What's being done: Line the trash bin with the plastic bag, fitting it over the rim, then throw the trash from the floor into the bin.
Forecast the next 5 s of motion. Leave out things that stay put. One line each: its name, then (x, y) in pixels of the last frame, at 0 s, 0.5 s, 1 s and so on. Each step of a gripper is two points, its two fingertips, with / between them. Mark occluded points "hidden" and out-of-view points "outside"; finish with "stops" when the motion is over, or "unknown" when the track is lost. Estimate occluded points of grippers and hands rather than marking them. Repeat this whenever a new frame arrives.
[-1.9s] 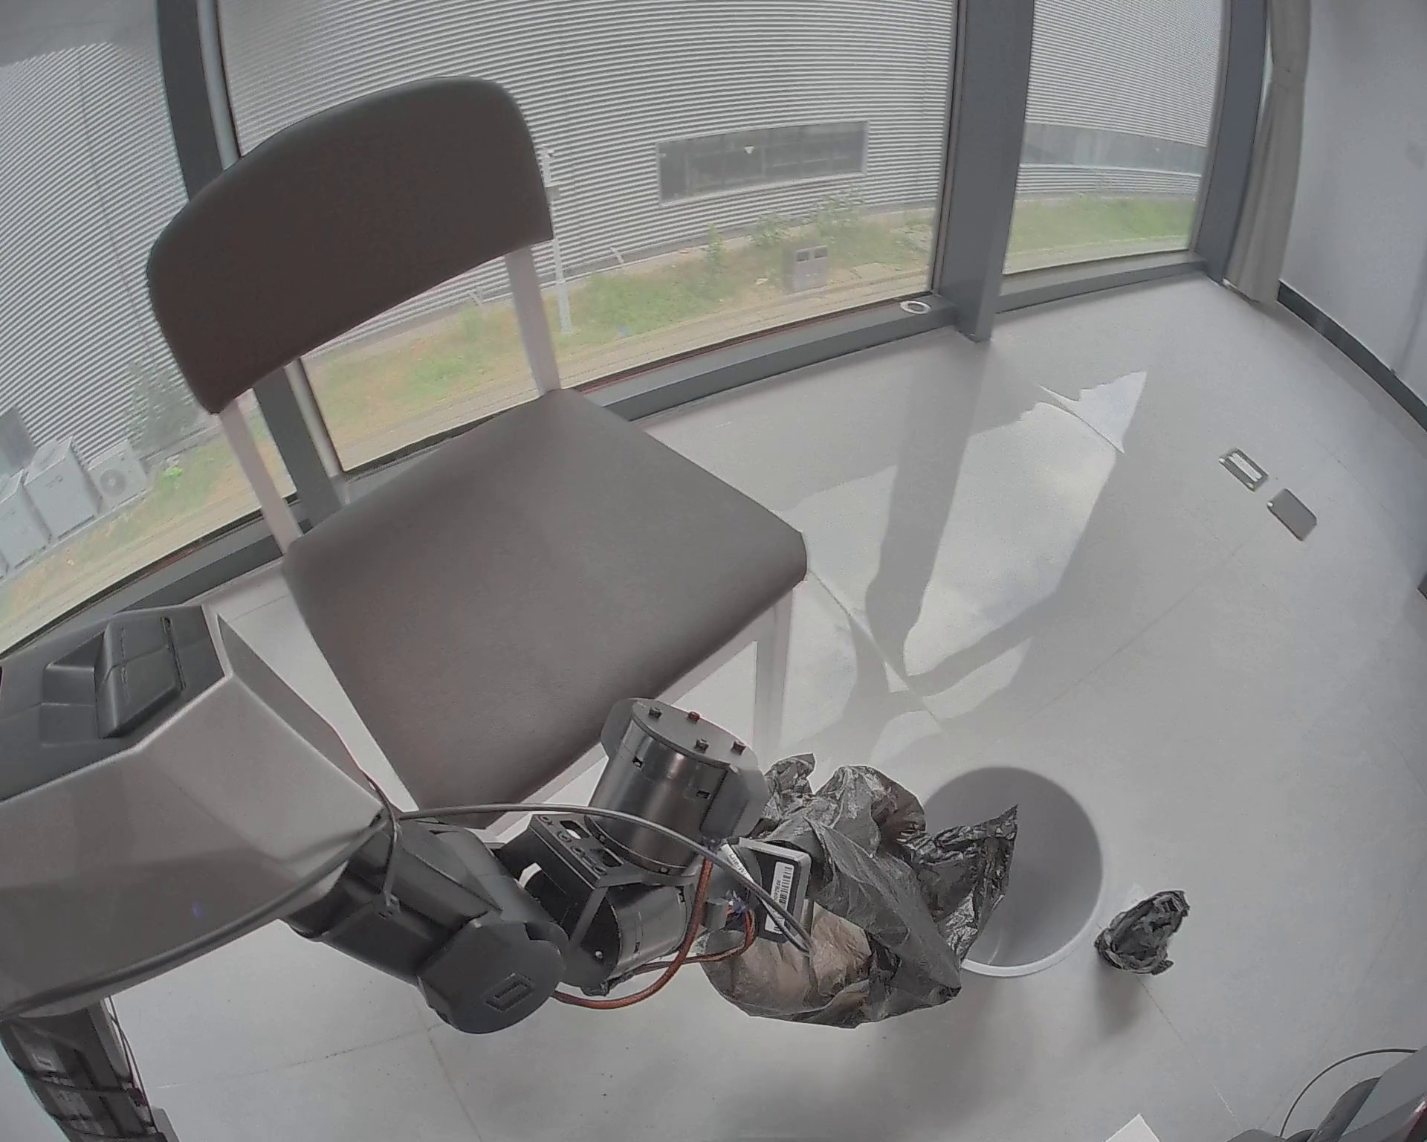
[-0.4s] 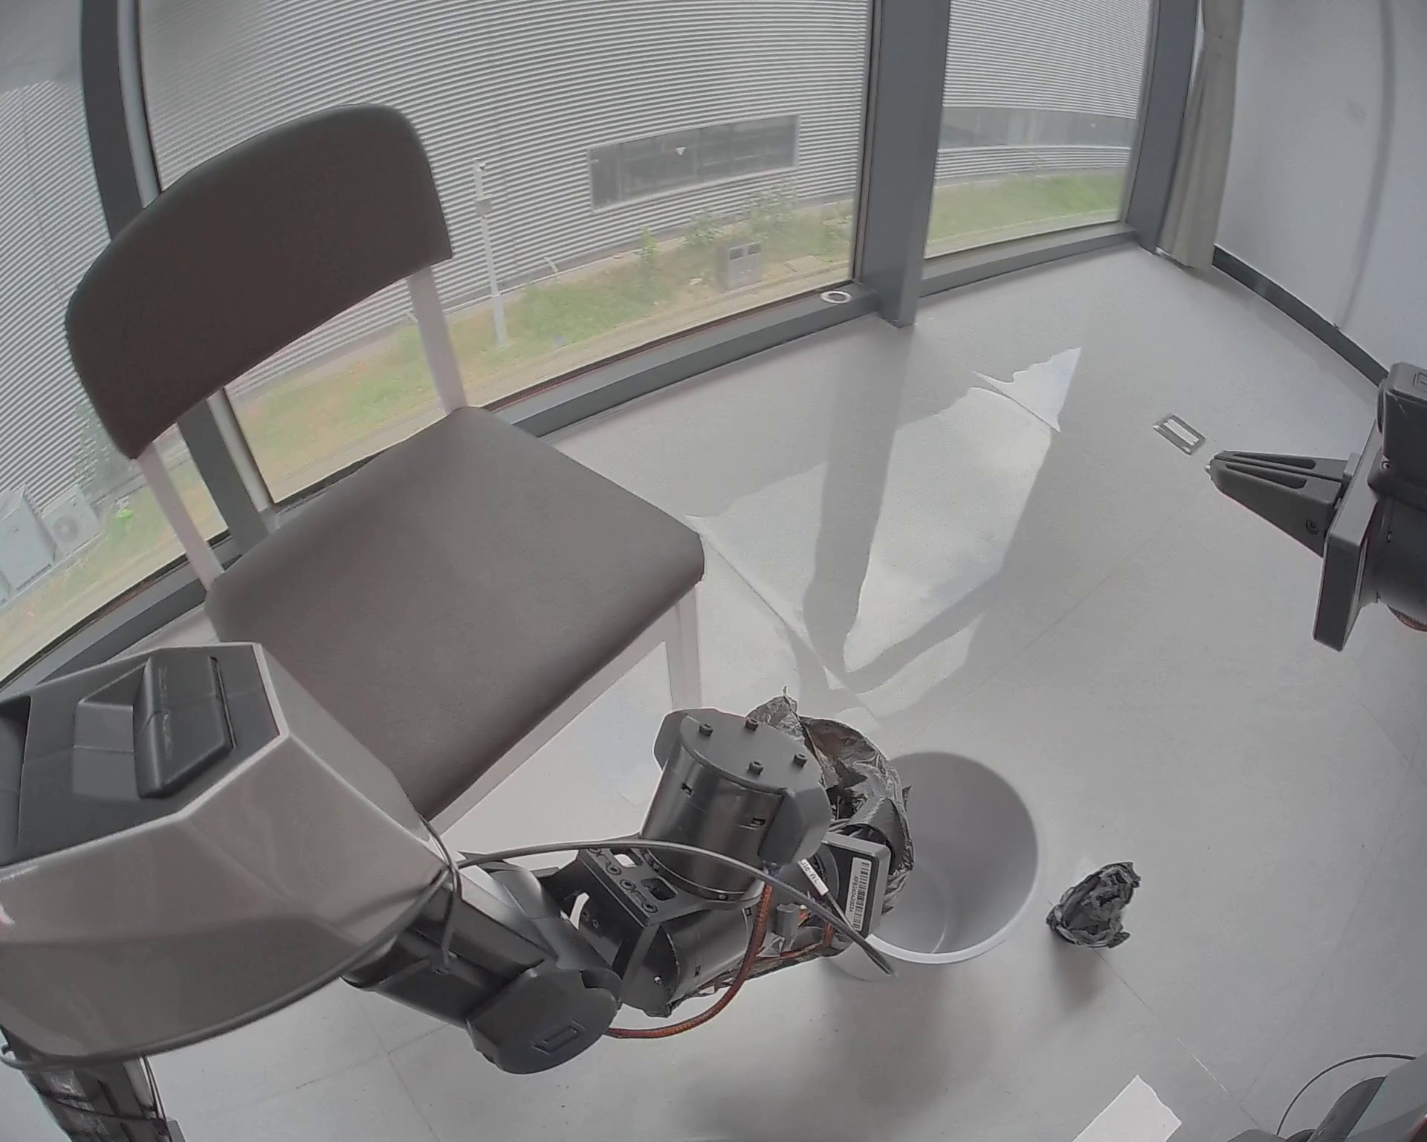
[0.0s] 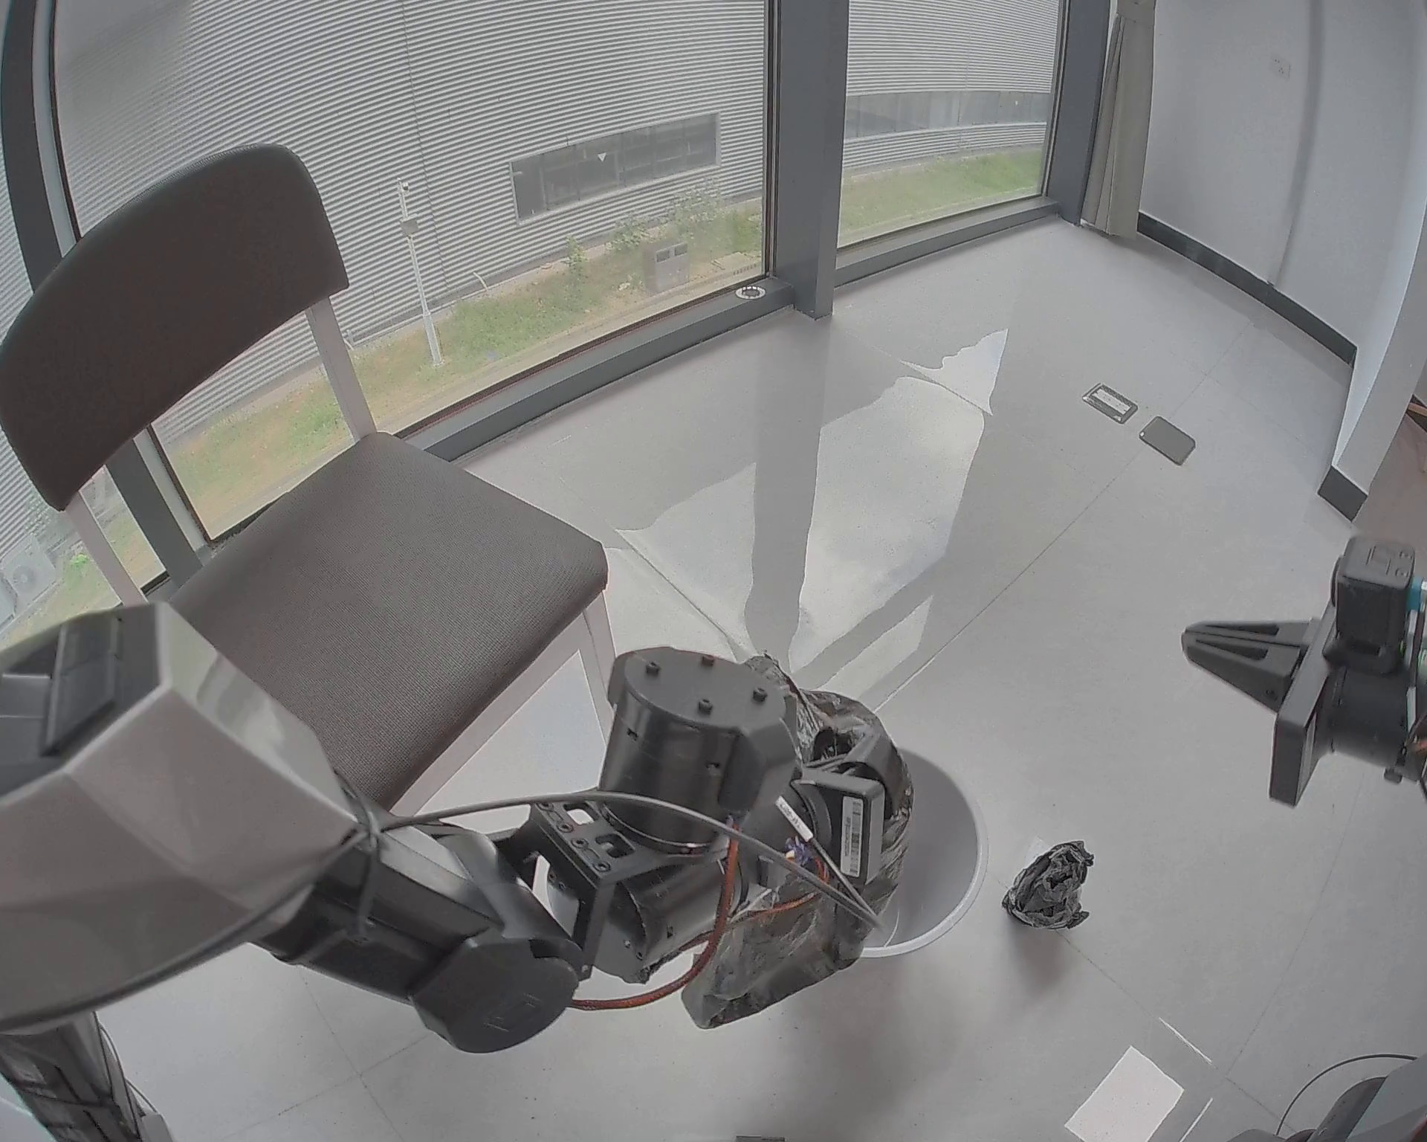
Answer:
black plastic bin bag: (800, 845) (865, 717) (899, 665) (907, 639) (905, 626) (898, 613) (895, 604) (888, 639) (868, 775) (855, 861) (825, 896)
robot's left gripper: (857, 767)/(864, 768) (890, 628)/(898, 628) (924, 525)/(933, 525) (933, 494)/(942, 495) (951, 491)/(961, 492) (959, 474)/(969, 475) (951, 468)/(962, 468) (927, 475)/(936, 475) (797, 665)/(804, 665) (702, 827)/(708, 828) (675, 863)/(680, 865)
robot's right gripper: (1191, 636)/(1195, 630) (1132, 763)/(1135, 757) (1063, 817)/(1078, 791) (965, 878)/(1043, 747) (857, 826)/(941, 713) (824, 863)/(901, 756) (819, 819)/(904, 713) (865, 751)/(869, 746) (952, 855)/(956, 849) (983, 848)/(986, 843) (939, 873)/(942, 868)

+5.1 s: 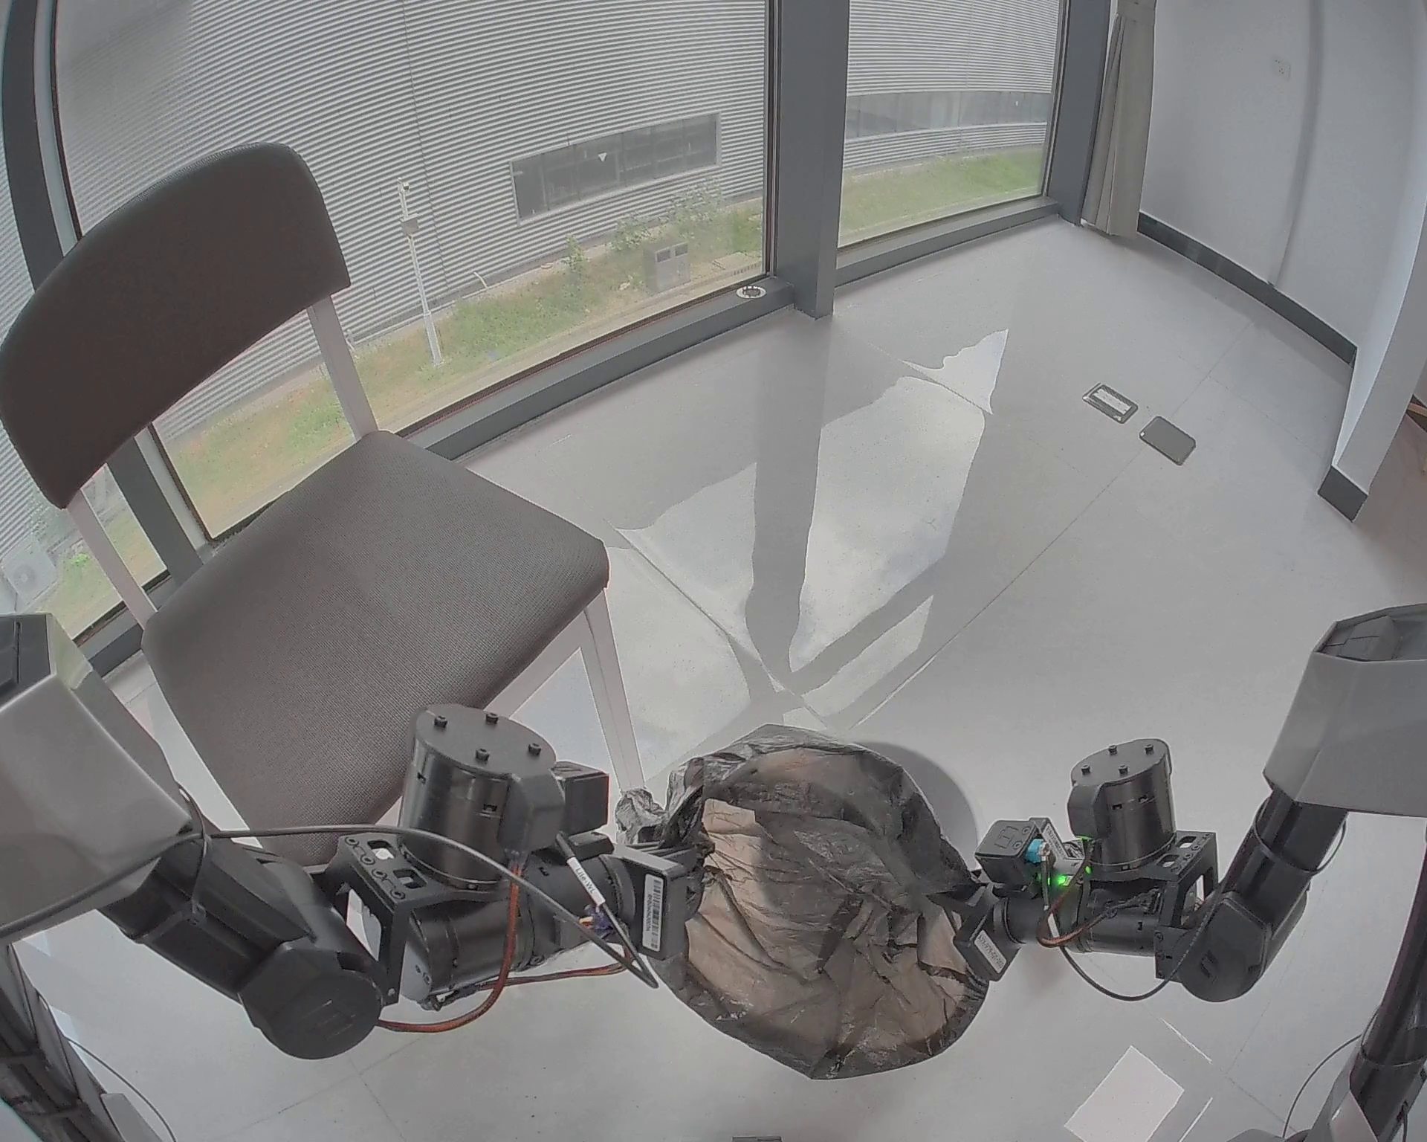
black plastic bin bag: (821, 901) (857, 871) (894, 841) (926, 816) (939, 812) (954, 810) (968, 816) (936, 814) (904, 812) (879, 812) (884, 822)
robot's left gripper: (684, 855)/(690, 857) (767, 795)/(773, 797) (756, 760)/(761, 761) (817, 750)/(822, 750) (844, 766)/(849, 766) (885, 782)/(889, 782) (915, 823)/(920, 824) (801, 770)/(806, 769) (714, 729)/(719, 729) (740, 785)/(745, 785) (765, 812)/(770, 812)
robot's right gripper: (935, 879)/(939, 875) (974, 881)/(977, 878) (1006, 839)/(1009, 837) (1048, 775)/(1051, 772) (1038, 769)/(1041, 766) (1032, 766)/(1035, 763) (1031, 765)/(1034, 762) (1021, 745)/(1024, 742) (1006, 708)/(1008, 705) (993, 736)/(996, 734) (1006, 767)/(1009, 764)

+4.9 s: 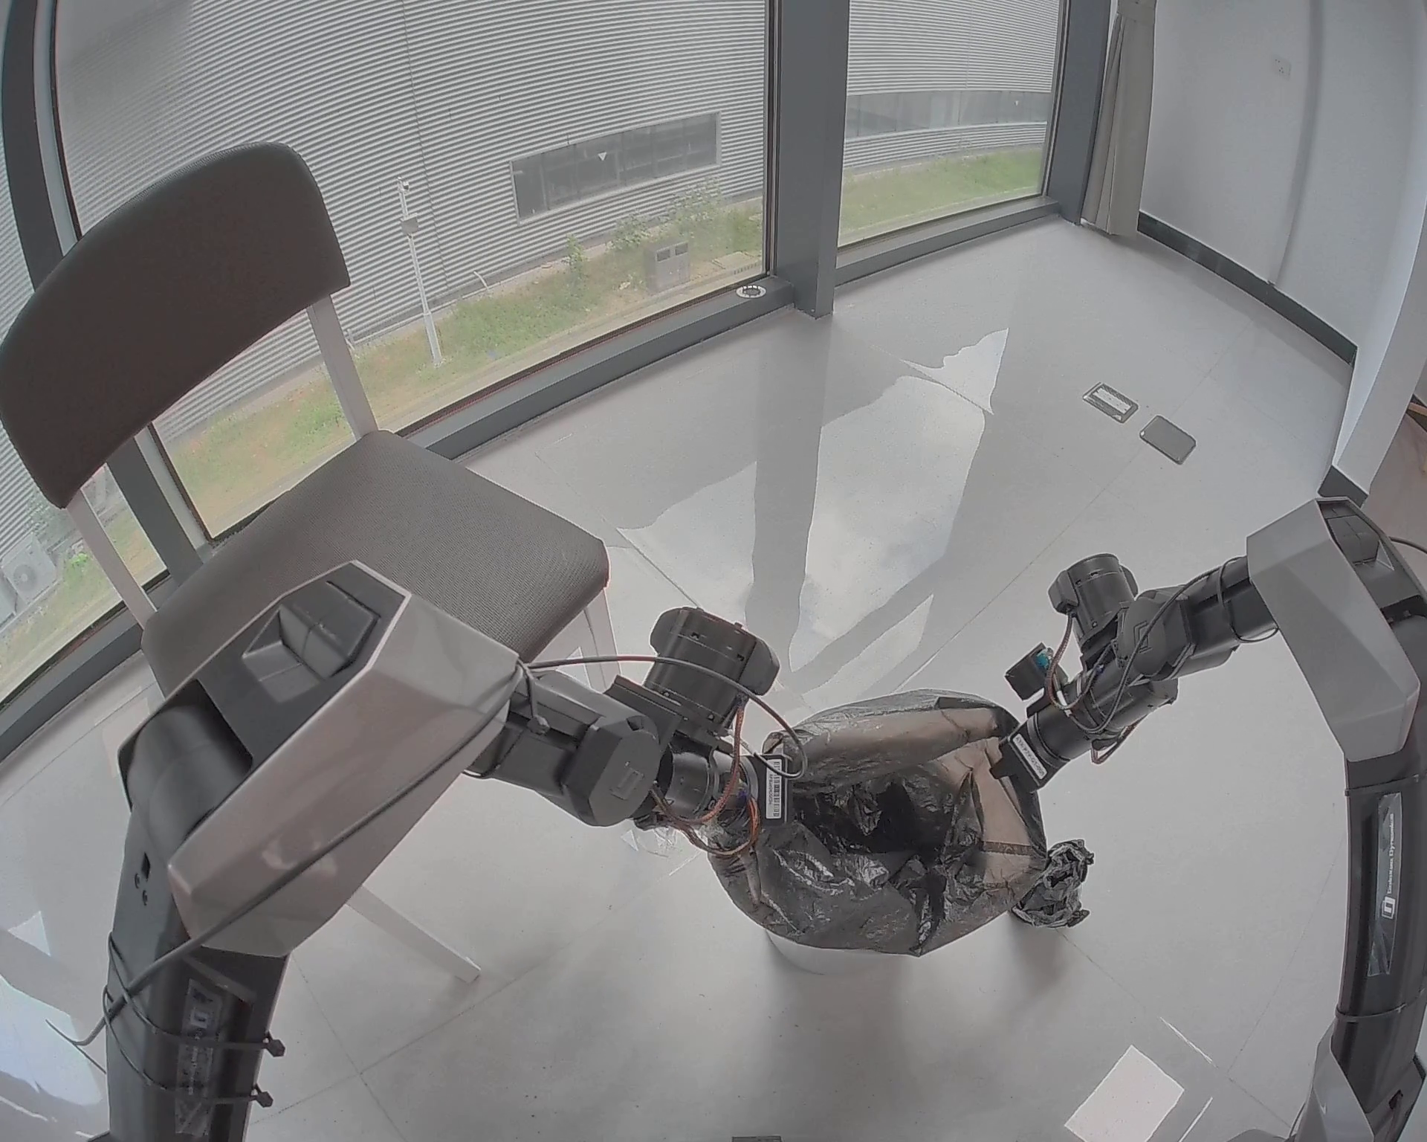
black plastic bin bag: (881, 823) (899, 816) (890, 812) (880, 814) (871, 817) (863, 819) (860, 823) (858, 830) (854, 837) stops
robot's left gripper: (757, 801)/(762, 801) (787, 795)/(793, 795) (757, 779)/(762, 779) (762, 766)/(767, 765) (735, 746)/(746, 744) (660, 752)/(767, 740) (633, 696)/(750, 678) (629, 677)/(752, 656) (625, 681)/(749, 660) stops
robot's right gripper: (1002, 766)/(1004, 764) (1012, 748)/(1014, 746) (1002, 738)/(1005, 736) (976, 749)/(1036, 708) (988, 732)/(1047, 685) (919, 779)/(977, 717) (837, 839)/(893, 769) (813, 877)/(866, 806) (776, 901)/(827, 826) (770, 892)/(821, 819) (814, 860)/(816, 858)

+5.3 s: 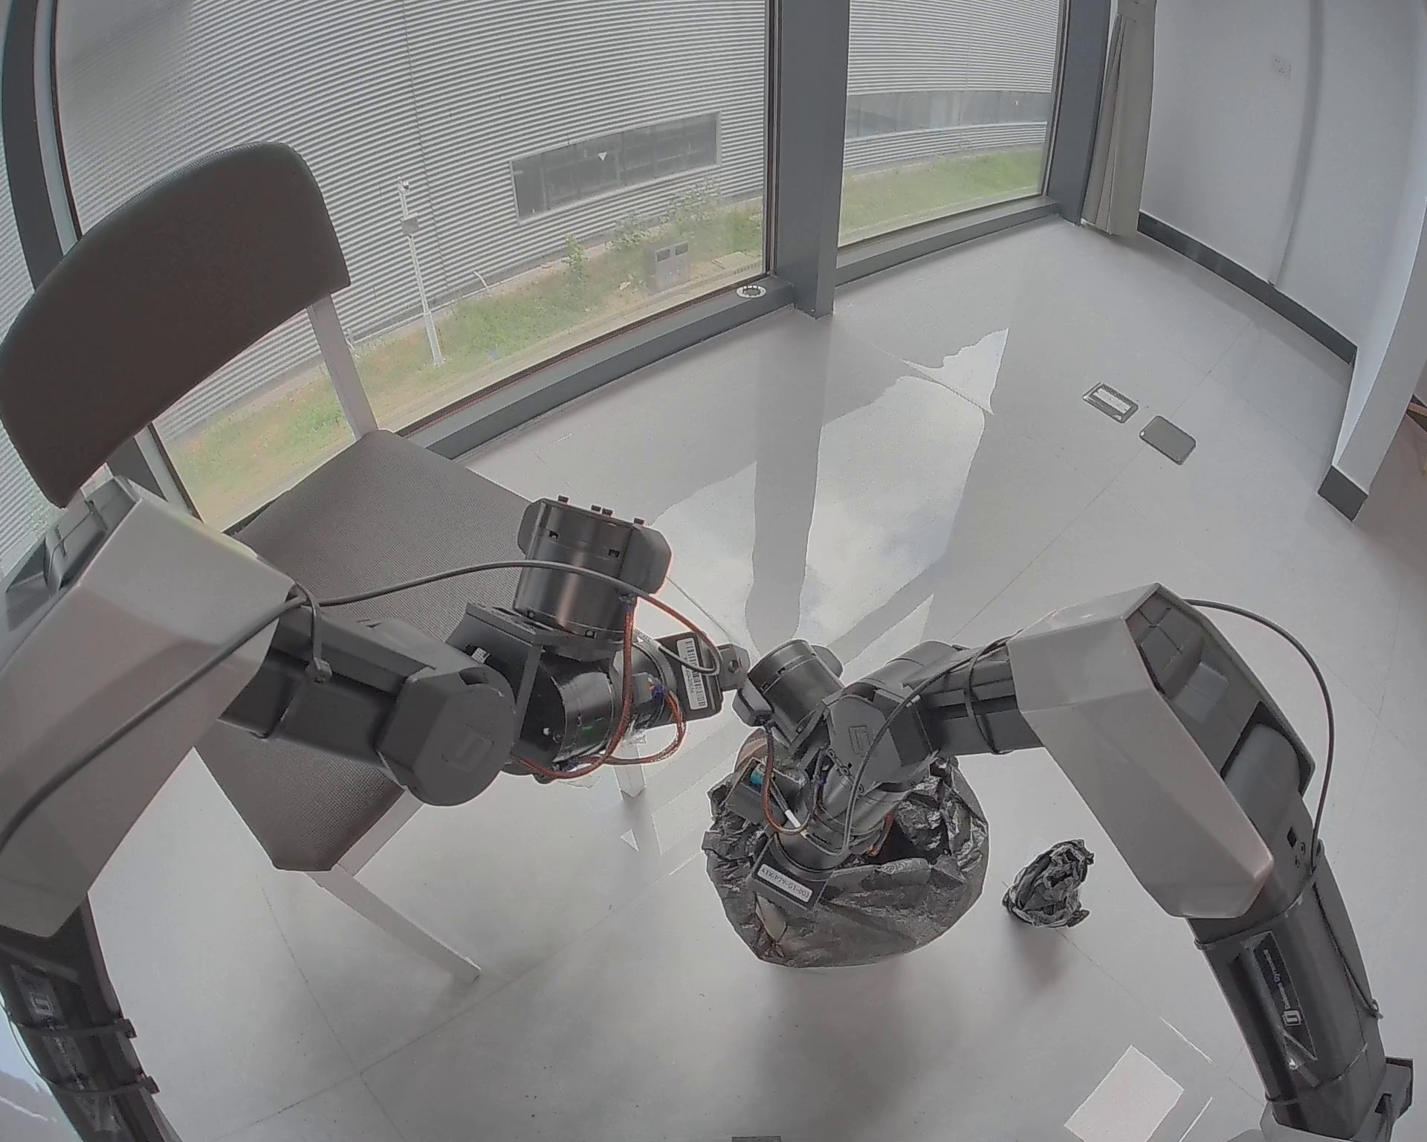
robot's left gripper: (619, 685)/(743, 663) (619, 683)/(743, 662) (623, 687)/(749, 666) (621, 686)/(746, 664) (607, 678)/(727, 694) (621, 699)/(727, 739) (708, 729)/(806, 780) (729, 770)/(824, 828) (726, 748)/(814, 806) (761, 768)/(766, 770) (725, 745)/(729, 747)
robot's right gripper: (778, 873)/(780, 870) (759, 895)/(768, 882) (729, 846)/(793, 767) (781, 880)/(856, 816) (806, 798)/(887, 737) (961, 654)/(1051, 589) (1169, 484)/(1251, 474) (1242, 496)/(1309, 489) (1252, 503)/(1314, 491) stops

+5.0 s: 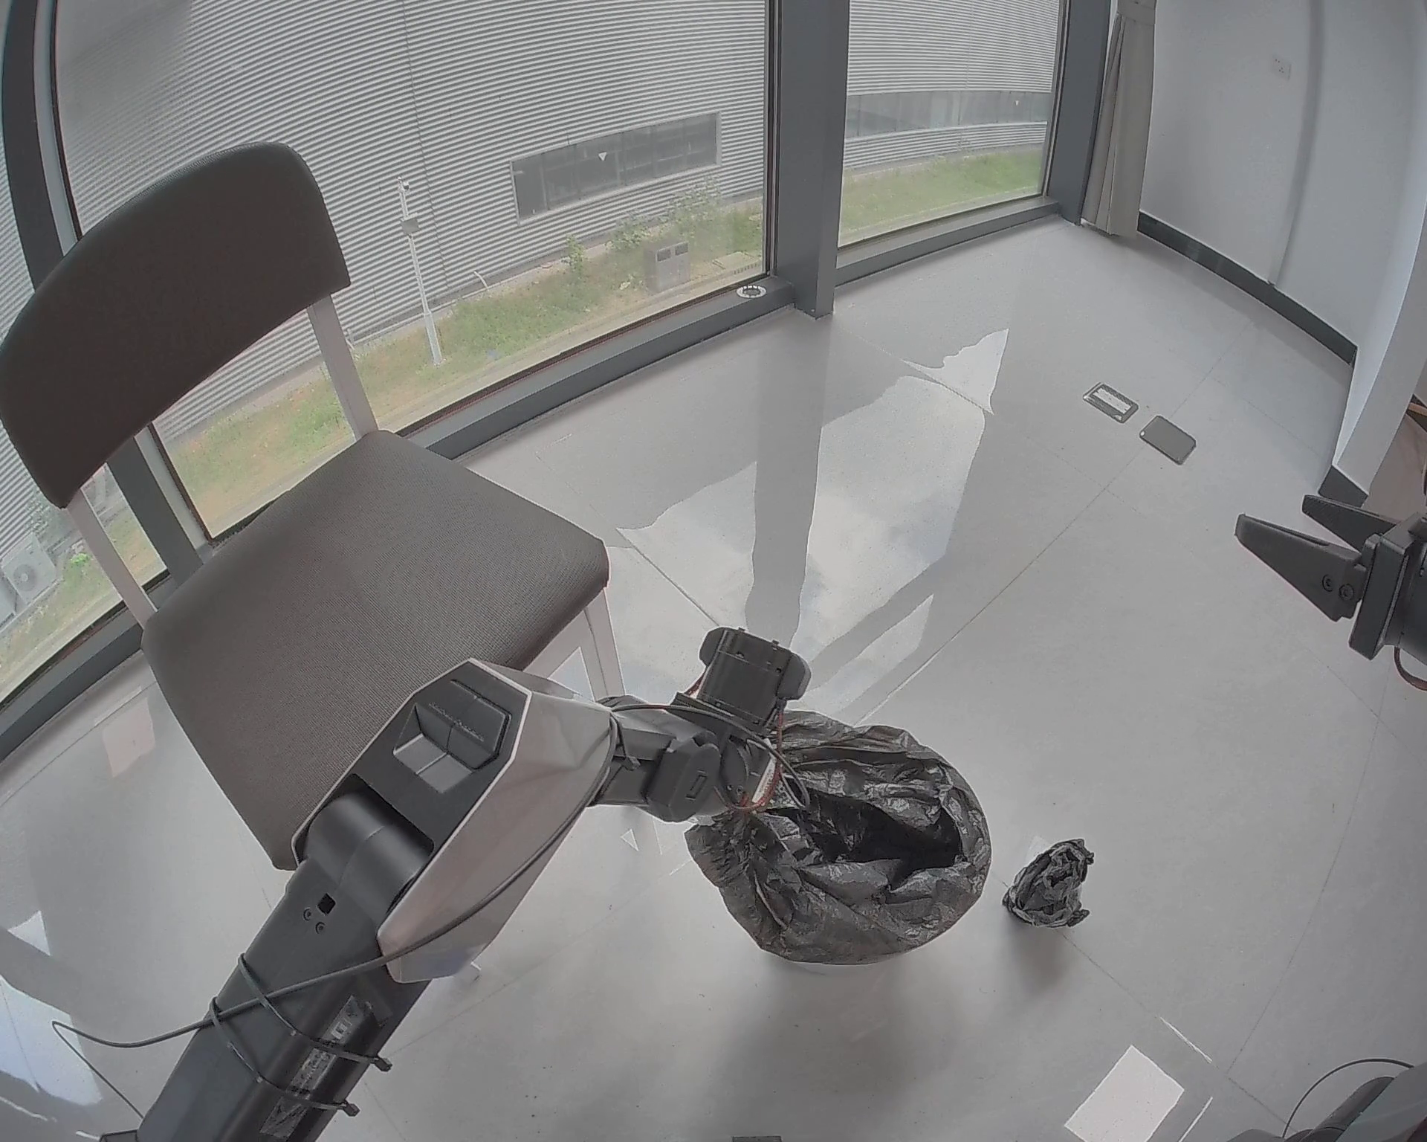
robot's left gripper: (725, 745)/(729, 747) (707, 763)/(711, 765) (687, 730)/(781, 769) (729, 655)/(838, 690) (693, 676)/(826, 715) (496, 514)/(647, 519) (421, 461)/(575, 450) (395, 460)/(549, 446) (412, 471)/(565, 459) (428, 505)/(577, 500) (432, 521)/(581, 518)
robot's right gripper: (1250, 512)/(1311, 498) (1245, 524)/(1306, 506) (1245, 525)/(1306, 507) (1246, 525)/(1307, 508) (1240, 532)/(1300, 519) (1171, 580)/(1237, 563) (1079, 692)/(1145, 680) (1069, 787)/(1131, 775) (1068, 746)/(1128, 737) (1038, 849)/(1105, 857) (1028, 906)/(1097, 910)

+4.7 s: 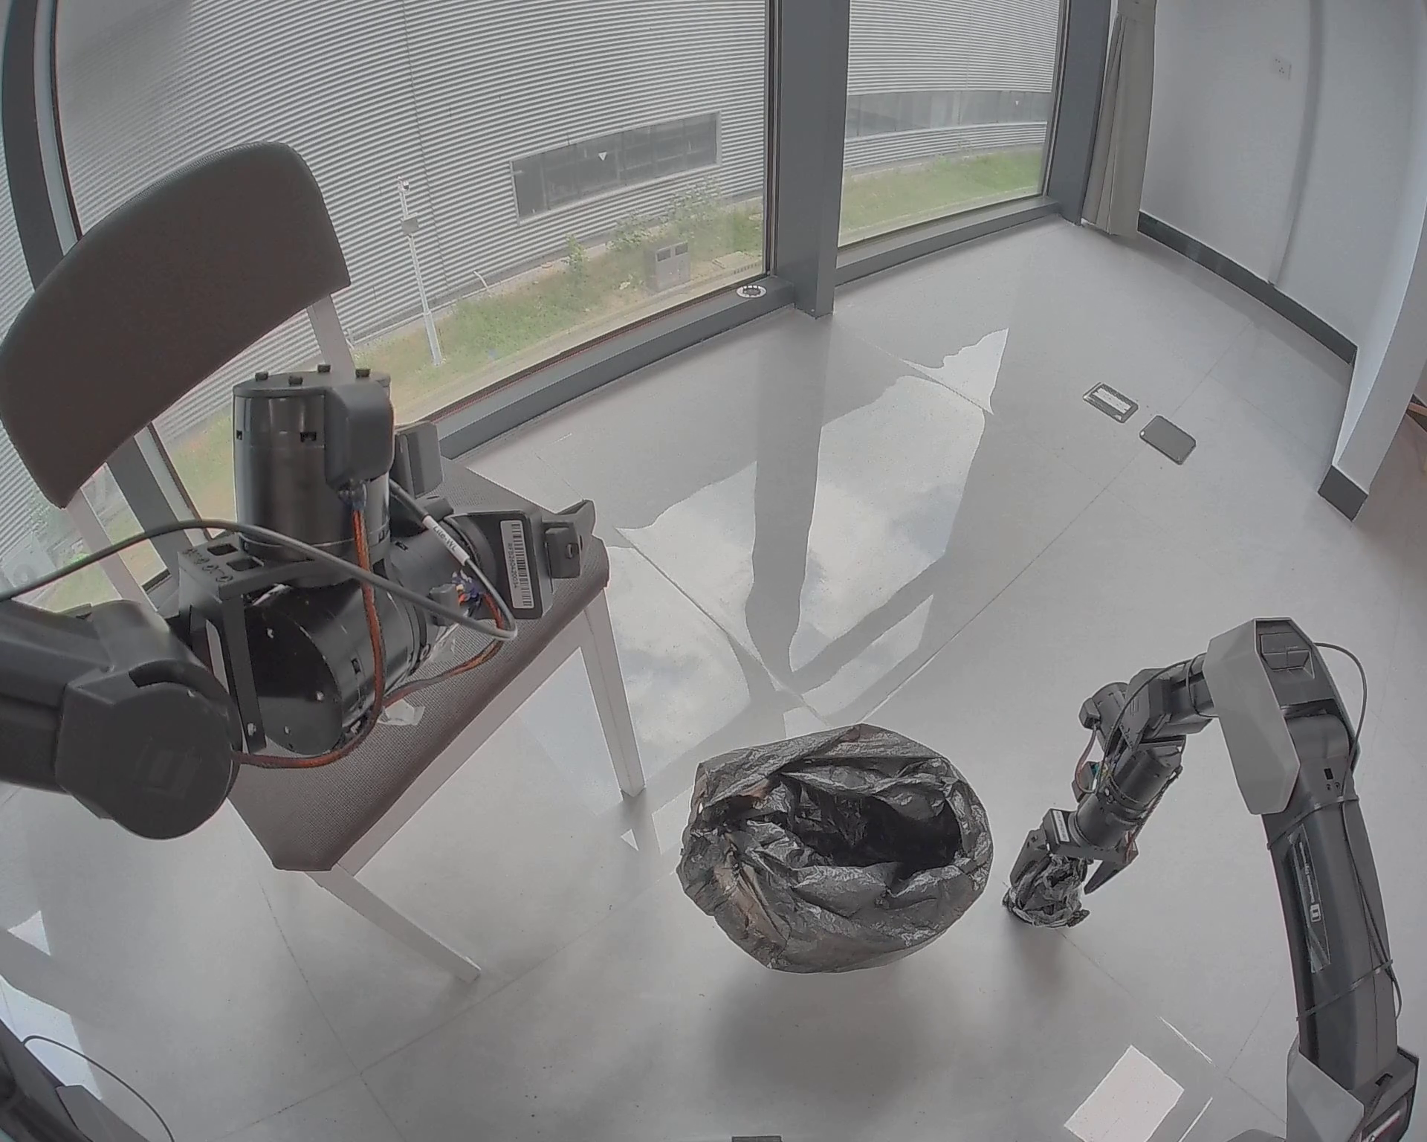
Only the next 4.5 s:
crumpled black trash wad: (1048, 886) (1048, 886) (1048, 886) (1043, 888) (1036, 858) (1028, 732) (961, 703) (922, 729) (901, 791) (878, 799)
robot's right gripper: (1027, 873)/(1096, 883) (1026, 899)/(1093, 904) (1026, 870)/(1091, 877) (1030, 857)/(1086, 862) (1059, 850)/(1062, 851) (1082, 683)/(1085, 684) (1000, 640)/(1003, 640) (948, 700)/(951, 699) (921, 762)/(924, 761) (901, 767)/(904, 767)

